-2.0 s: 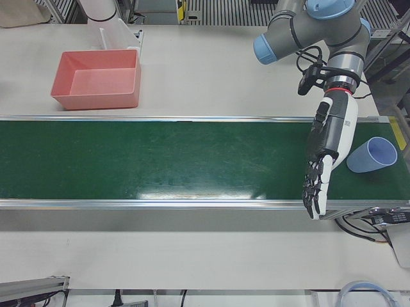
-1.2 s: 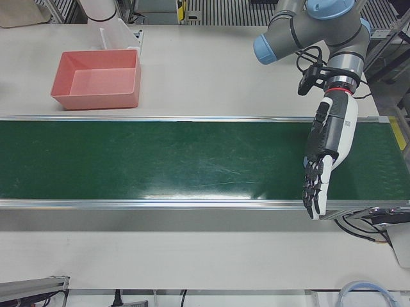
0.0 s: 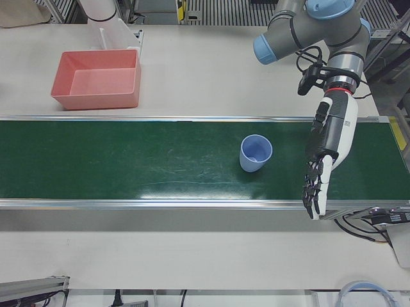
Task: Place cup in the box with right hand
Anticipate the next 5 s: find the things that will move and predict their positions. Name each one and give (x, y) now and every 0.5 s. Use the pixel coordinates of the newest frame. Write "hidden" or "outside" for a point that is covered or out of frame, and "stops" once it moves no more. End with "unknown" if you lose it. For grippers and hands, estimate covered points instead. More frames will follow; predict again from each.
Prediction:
blue plastic cup: (256, 153) (229, 153) (198, 153) (169, 153) (140, 152) (111, 152) (81, 152) (51, 152) (30, 152) (8, 152) hidden

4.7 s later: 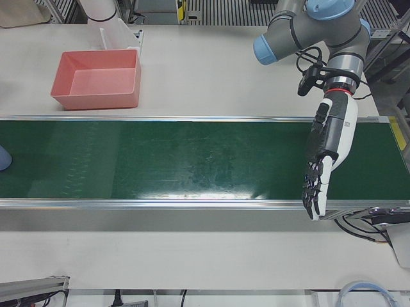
blue plastic cup: (0, 152) hidden hidden hidden hidden hidden hidden hidden (59, 55) (70, 66) (80, 78)

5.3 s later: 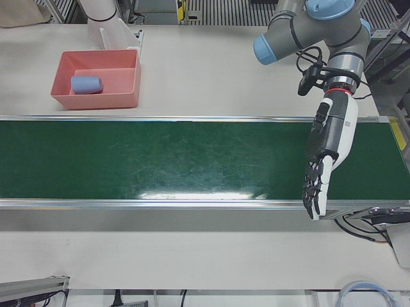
blue plastic cup: (86, 84) (87, 82) (88, 76) (88, 70) stops

